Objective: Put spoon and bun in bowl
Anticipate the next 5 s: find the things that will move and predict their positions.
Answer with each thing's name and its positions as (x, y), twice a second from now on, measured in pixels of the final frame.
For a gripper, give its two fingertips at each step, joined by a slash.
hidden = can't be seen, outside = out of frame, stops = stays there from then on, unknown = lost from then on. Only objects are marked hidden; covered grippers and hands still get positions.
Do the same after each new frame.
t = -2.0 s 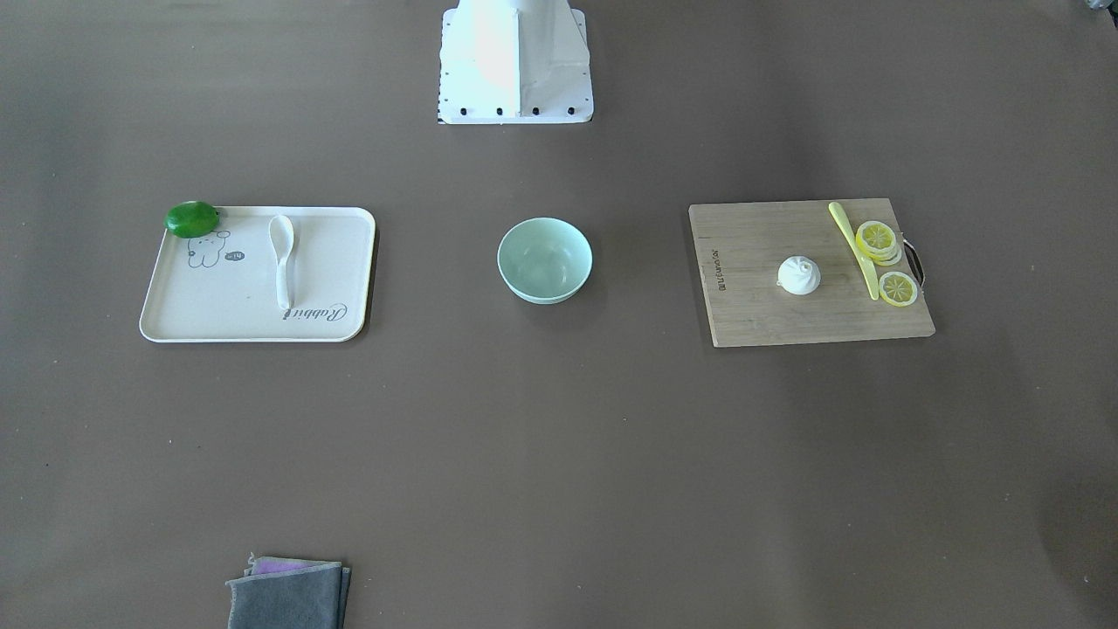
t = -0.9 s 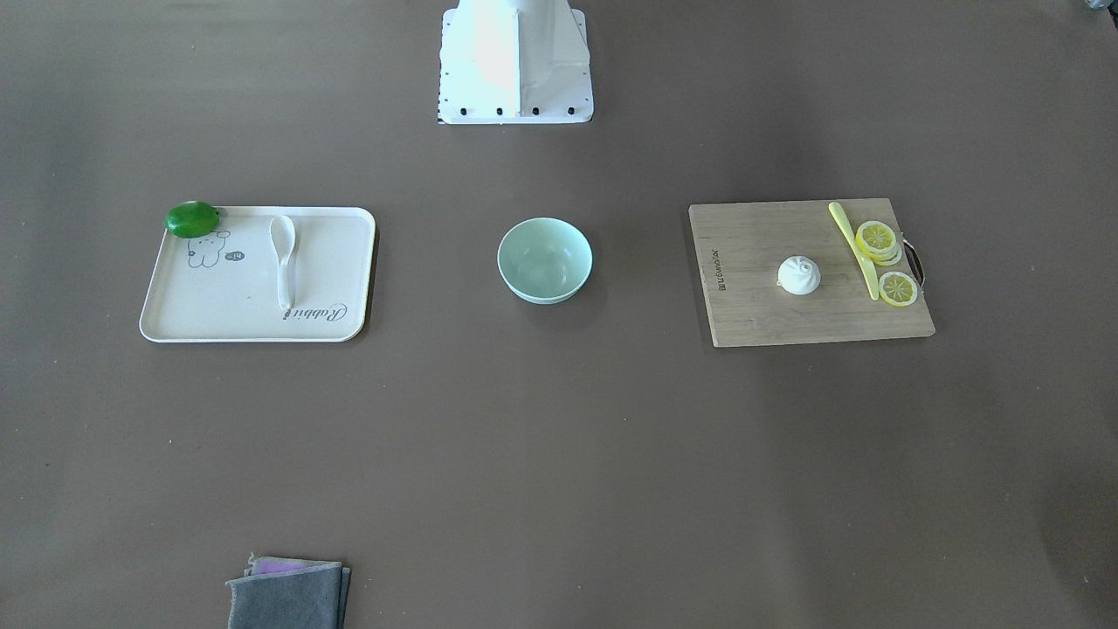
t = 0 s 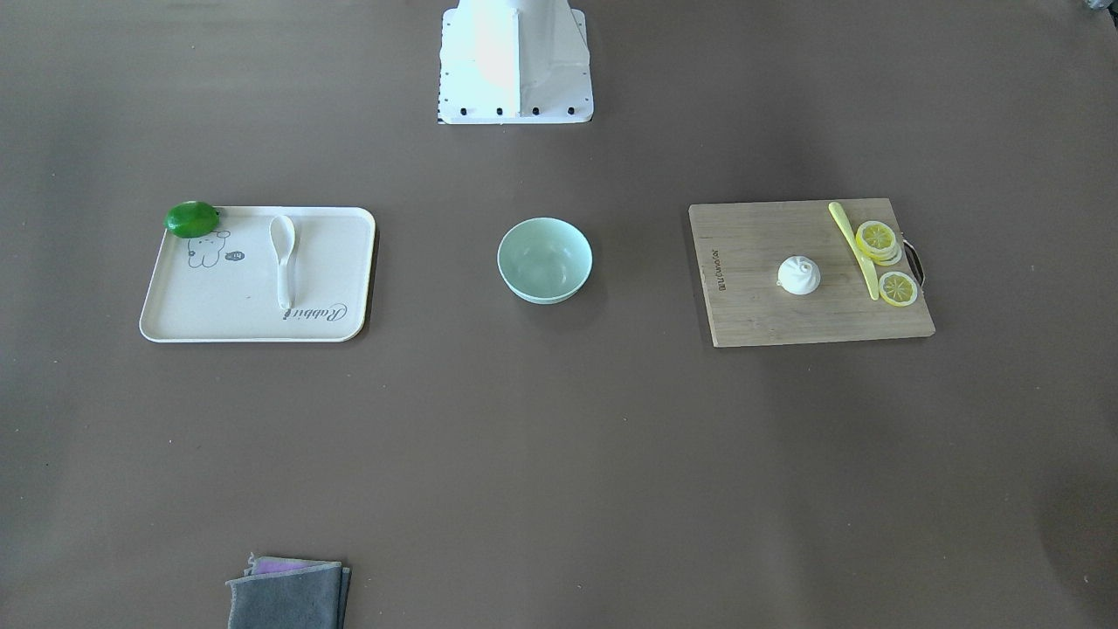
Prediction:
white ceramic spoon: (281, 259) (281, 259) (281, 259) (281, 259) (281, 259) (281, 259) (331, 248) (386, 236) (439, 231) (484, 247) (515, 261)
robot's left gripper: outside outside (1097, 249)/(1032, 221) (1079, 249)/(1017, 221) stops
robot's right gripper: outside (33, 262)/outside (197, 286)/(128, 295) (293, 278)/(234, 282) (295, 278)/(257, 280) (293, 280)/(276, 281) (302, 275)/(291, 276) (362, 244)/(350, 243) (450, 249)/(439, 246) (491, 260)/(480, 256) (519, 268)/(509, 264)

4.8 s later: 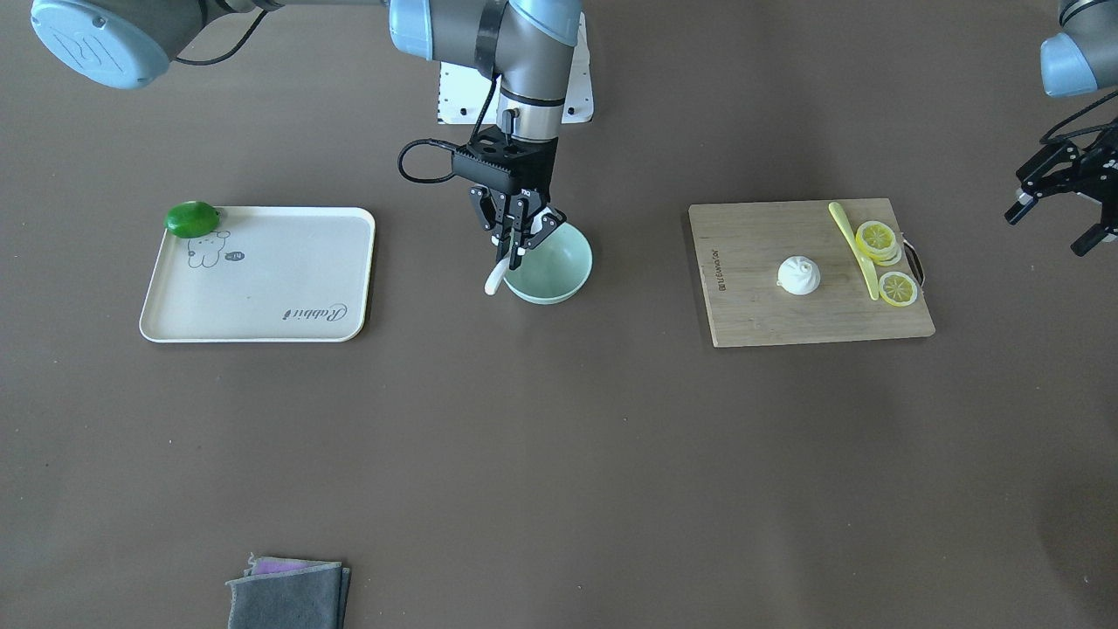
white ceramic spoon: (514, 259) (519, 265) (524, 272) stops
white steamed bun: (798, 274) (798, 274) (798, 274) (798, 274) (798, 274) (798, 274) (797, 275) (792, 276) (787, 277) (734, 271) (610, 253)
robot's left gripper: (1073, 250)/(1011, 221) (1070, 251)/(1008, 222) (1070, 253)/(1009, 224) (1064, 253)/(1003, 224) (1026, 251)/(969, 222) (961, 267)/(902, 238) (890, 277)/(833, 249) (839, 285)/(786, 259) (818, 288)/(784, 271) (761, 284)/(750, 278) (605, 265)/(598, 259)
robot's right gripper: (513, 269)/(503, 265) (531, 259)/(522, 255) (541, 264)/(522, 258) (550, 279)/(495, 260) (486, 284)/(420, 267) (369, 280)/(290, 279) (256, 285)/(172, 301) (222, 286)/(138, 305) stops

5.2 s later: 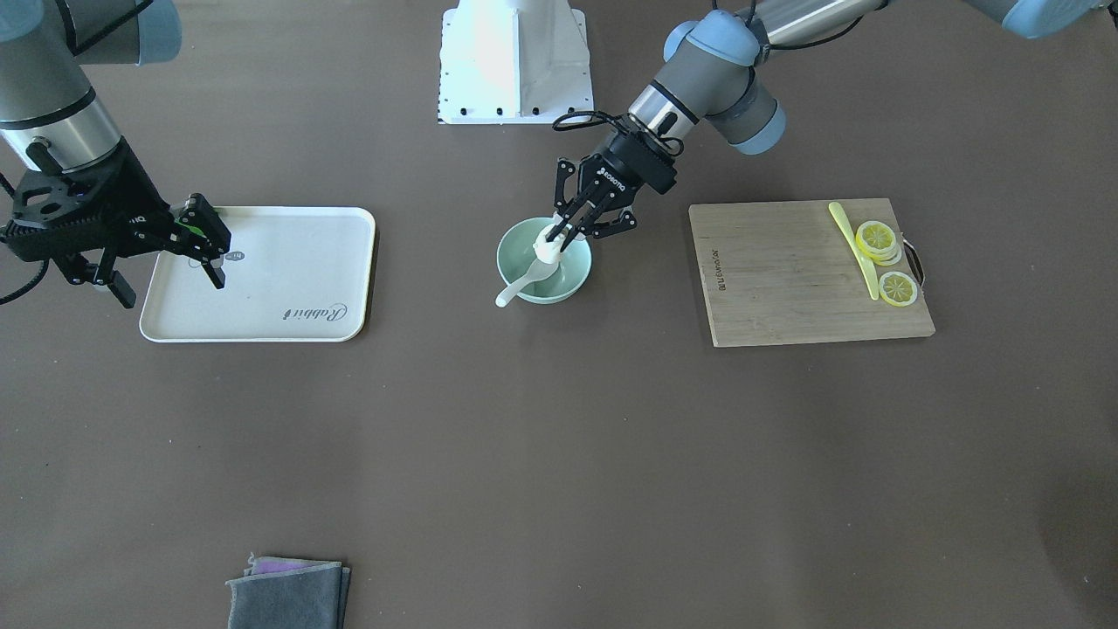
robot's left gripper: (559, 249)/(550, 242) (565, 254)/(525, 224) (574, 248)/(523, 211) (708, 276)/(651, 247) (940, 283)/(878, 250) outside/(1069, 228) outside outside outside outside outside
robot's right gripper: (221, 286)/(137, 305) (221, 286)/(137, 305) (207, 290)/(123, 306) (91, 290)/outside outside outside outside outside outside outside outside

